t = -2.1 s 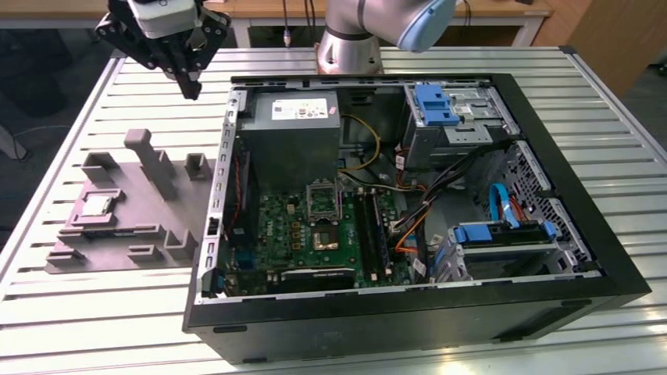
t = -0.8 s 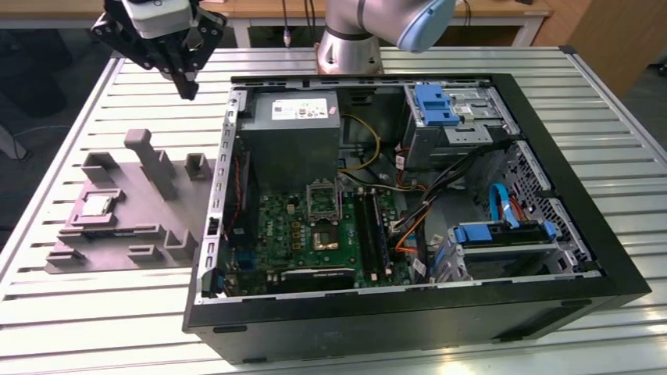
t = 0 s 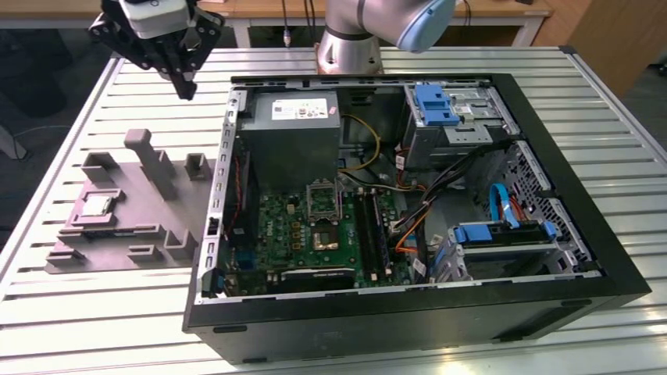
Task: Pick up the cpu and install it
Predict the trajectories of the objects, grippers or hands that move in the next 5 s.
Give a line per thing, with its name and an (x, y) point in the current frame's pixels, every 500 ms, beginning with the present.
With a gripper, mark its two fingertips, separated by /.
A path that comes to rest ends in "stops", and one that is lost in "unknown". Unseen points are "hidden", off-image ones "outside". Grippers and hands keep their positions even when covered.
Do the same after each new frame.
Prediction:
gripper: (190, 100)/(190, 100) (189, 101)/(188, 101) (187, 101)/(187, 101) (186, 101)/(185, 101) (184, 101)/(184, 101) (183, 101)/(182, 101) (182, 101)/(181, 101) (178, 101)/(178, 101) (175, 101)/(175, 101) stops

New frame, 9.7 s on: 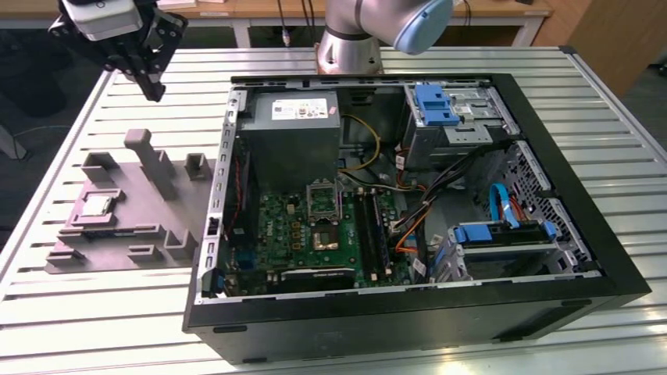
gripper: (159, 103)/(158, 103) (157, 103)/(156, 103) (154, 103)/(154, 103) (152, 103)/(152, 103) (151, 103)/(150, 103) (149, 103)/(149, 103) (148, 104)/(147, 104) (146, 104)/(146, 104) stops

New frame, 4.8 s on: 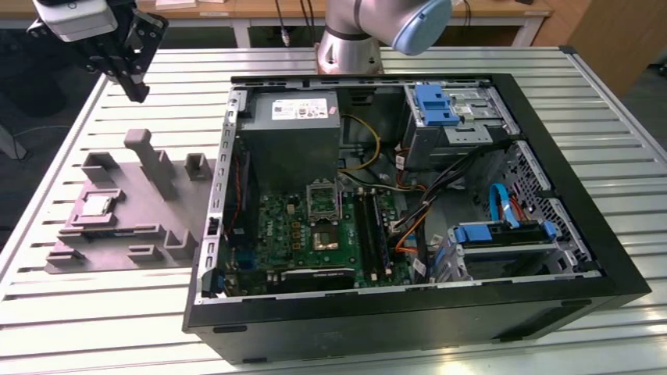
gripper: (143, 104)/(142, 104) (141, 104)/(141, 104) (140, 104)/(139, 104) (138, 104)/(137, 104) (136, 104)/(136, 104) (135, 105)/(134, 105) (133, 105)/(132, 105) (131, 105)/(130, 105) (129, 105)/(129, 105) stops

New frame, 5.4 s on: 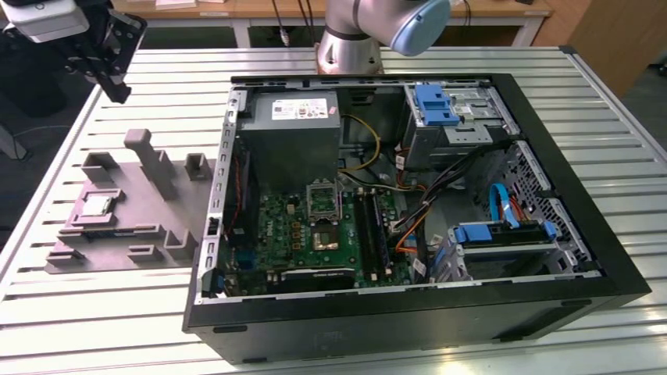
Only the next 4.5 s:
gripper: (124, 105)/(124, 105) (122, 105)/(122, 105) (121, 105)/(120, 105) (119, 105)/(118, 106) (115, 106)/(115, 106) (110, 106)/(109, 106) (103, 106)/(102, 106) (97, 107)/(96, 107) stops

